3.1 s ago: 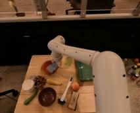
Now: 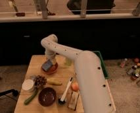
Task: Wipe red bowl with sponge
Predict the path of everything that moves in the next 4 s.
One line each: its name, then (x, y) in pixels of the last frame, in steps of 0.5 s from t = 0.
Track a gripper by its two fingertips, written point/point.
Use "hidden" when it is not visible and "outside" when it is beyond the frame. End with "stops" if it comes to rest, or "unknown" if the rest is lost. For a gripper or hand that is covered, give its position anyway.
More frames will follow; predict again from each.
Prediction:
robot's right gripper: (51, 64)/(50, 64) (51, 64)/(51, 64) (51, 64)/(50, 63) (48, 64)/(48, 64) (50, 67)/(49, 66) (52, 66)/(52, 66) (53, 64)/(52, 64) (49, 64)/(49, 63) (48, 66)/(47, 66)

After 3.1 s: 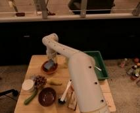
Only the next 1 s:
blue sponge: (49, 65) (47, 66) (45, 67)
robot's right gripper: (52, 63)/(52, 63) (49, 64)/(48, 64) (48, 67)/(48, 66)

